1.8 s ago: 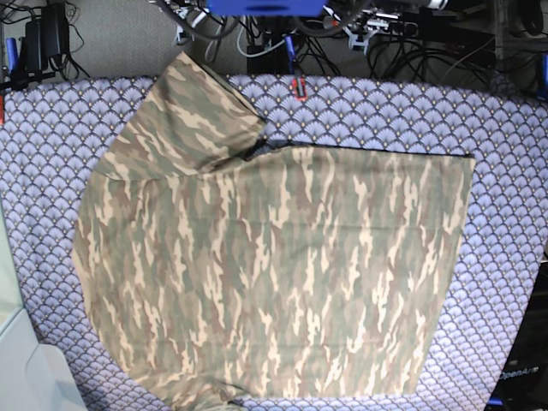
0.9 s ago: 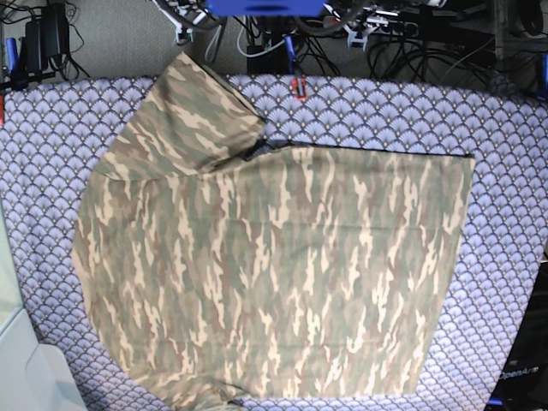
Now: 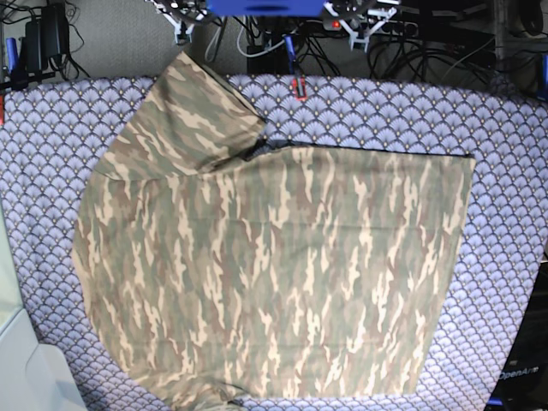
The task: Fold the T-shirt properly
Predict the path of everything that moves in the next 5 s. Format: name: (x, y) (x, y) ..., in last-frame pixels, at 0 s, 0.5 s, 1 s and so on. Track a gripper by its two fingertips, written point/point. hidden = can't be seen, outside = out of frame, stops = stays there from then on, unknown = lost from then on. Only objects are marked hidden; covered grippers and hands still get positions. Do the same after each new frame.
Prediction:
robot's left gripper: (348, 11)/(348, 10) (347, 3)/(347, 3) outside (366, 10)/(365, 10) (394, 25)/(393, 25) (401, 54)/(397, 53) (437, 75)/(412, 73) (486, 97)/(466, 101) (492, 107)/(472, 111) stops
robot's right gripper: (198, 0)/(196, 0) (198, 0)/(196, 0) outside (177, 2)/(175, 2) (157, 29)/(156, 29) (159, 68)/(151, 70) (140, 95)/(124, 101) (144, 87)/(130, 91) (148, 88)/(135, 91) (173, 89)/(160, 93) (172, 89)/(159, 93)

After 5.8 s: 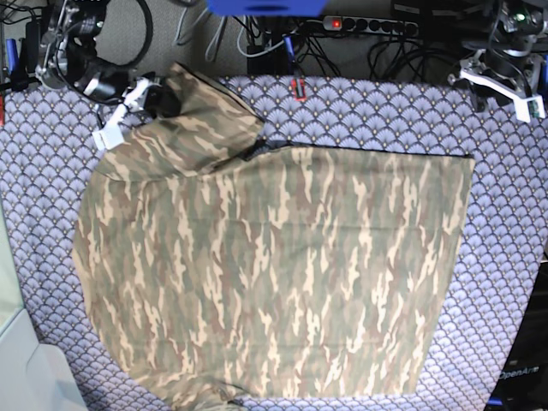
camouflage T-shirt: (262, 253) (262, 253) (262, 253) (262, 253) (262, 253) (262, 253) (262, 253) (263, 245) (265, 231) (270, 223) (270, 238)
robot's left gripper: (493, 105)/(473, 109) (492, 123)/(472, 128) (481, 155)/(463, 161) (479, 163)/(463, 170) (460, 170)/(445, 178) (449, 173)/(448, 173) (449, 170)/(448, 171) (456, 155)/(455, 156) (459, 139)/(457, 139) (476, 130)/(475, 130) (475, 164)/(474, 164)
robot's right gripper: (179, 106)/(172, 107) (176, 104)/(175, 104) (176, 103)/(175, 103) (176, 103)/(175, 103) (176, 103)/(175, 103) (176, 103)/(175, 103) (177, 103)/(176, 103) (163, 86)/(162, 87) (150, 76)/(148, 77) (154, 70)/(152, 71) (149, 130)/(148, 131)

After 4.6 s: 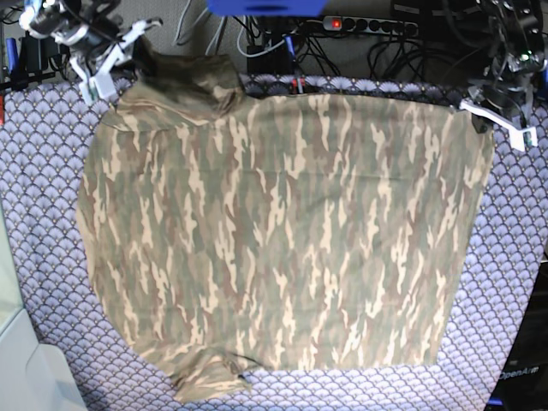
camouflage T-shirt: (271, 222) (269, 241) (268, 261) (270, 269) (270, 272) (270, 276) (270, 278) (271, 280) stops
robot's left gripper: (476, 130)/(475, 130) (474, 176)/(473, 177) (470, 207)/(469, 208) (466, 244)/(465, 244) (465, 241)/(463, 241) (466, 260)/(465, 260) (466, 262)/(465, 262) (466, 259)/(465, 259) (467, 259)/(465, 260) (467, 259)/(466, 259) (481, 263)/(455, 267)
robot's right gripper: (154, 75)/(152, 76) (146, 137)/(145, 138) (120, 191)/(119, 192) (139, 231)/(138, 232) (142, 249)/(141, 249) (148, 271)/(146, 271) (146, 279)/(145, 280) (158, 289)/(157, 289) (162, 290)/(161, 291) (159, 306)/(158, 308) (168, 290)/(157, 300)

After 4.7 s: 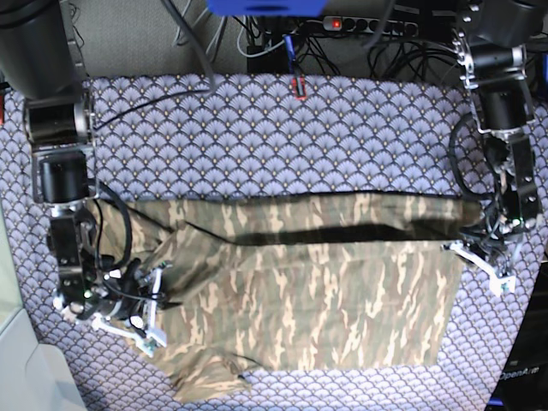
robot's left gripper: (468, 259)/(464, 260) (483, 264)/(456, 268) (490, 219)/(464, 223) (483, 211)/(459, 216) (479, 204)/(455, 211) (472, 208)/(453, 215) (460, 212)/(456, 214) stops
robot's right gripper: (162, 299)/(157, 303) (162, 287)/(151, 297) (119, 257)/(106, 266) (124, 243)/(111, 252) (124, 239)/(112, 249) (120, 240)/(108, 249) (84, 247)/(71, 253) (86, 227)/(73, 231) (100, 220)/(76, 228) (108, 210)/(84, 215) (107, 208)/(85, 212)

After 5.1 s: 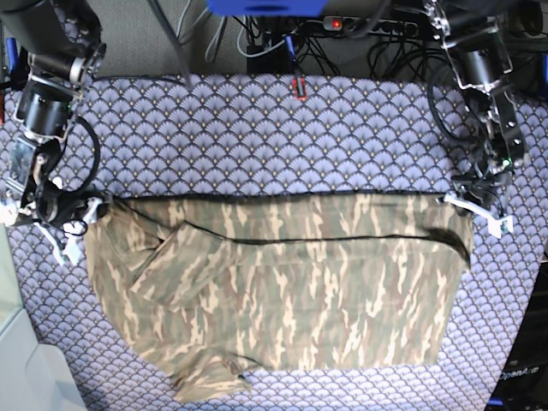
camouflage T-shirt: (272, 283) (270, 277) (267, 260) (267, 229) (269, 211) (269, 207) stops
robot's left gripper: (459, 211)/(457, 212) (458, 204)/(456, 205) (461, 184)/(459, 184) (461, 145)/(459, 145) (472, 129)/(470, 129) (472, 128)/(470, 128) (485, 122)/(464, 124) (506, 120)/(492, 124) (465, 141)/(465, 141) (430, 156)/(430, 156) (418, 166)/(418, 166)
robot's right gripper: (105, 209)/(87, 211) (88, 207)/(85, 207) (79, 186)/(77, 186) (72, 149)/(70, 150) (75, 131)/(72, 132) (72, 121)/(69, 122) (62, 113)/(43, 119) (18, 125)/(12, 126) (42, 132)/(41, 132) (105, 153)/(104, 153) (166, 134)/(165, 135)

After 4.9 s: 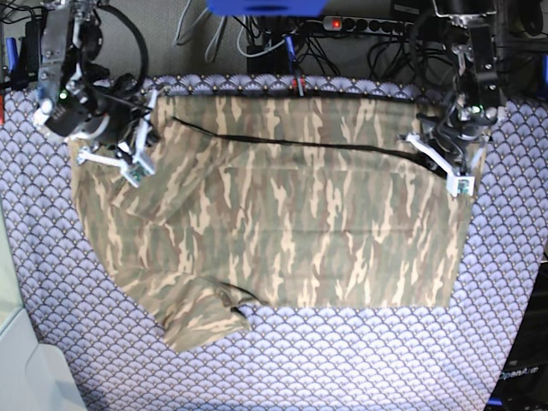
camouflage T-shirt: (269, 205) (269, 205) (269, 205) (269, 206) (270, 208) (272, 210) (272, 212) (269, 209) (266, 206) (259, 199) (253, 194)
robot's left gripper: (420, 164)/(420, 164) (418, 167)/(417, 167) (418, 166)/(418, 166) (419, 166)/(419, 166) (423, 161)/(422, 161) (426, 160)/(426, 160) (446, 157)/(446, 157) (451, 158)/(451, 158) (459, 165)/(459, 165) (460, 166)/(460, 166) (482, 174)/(481, 174)
robot's right gripper: (155, 138)/(153, 139) (212, 112)/(211, 113) (213, 116)/(211, 117) (215, 125)/(214, 127) (234, 164)/(233, 166) (201, 223)/(200, 224) (149, 166)/(148, 168) (141, 148)/(140, 149) (118, 123)/(117, 125) (95, 115)/(94, 116) (93, 176)/(91, 177)

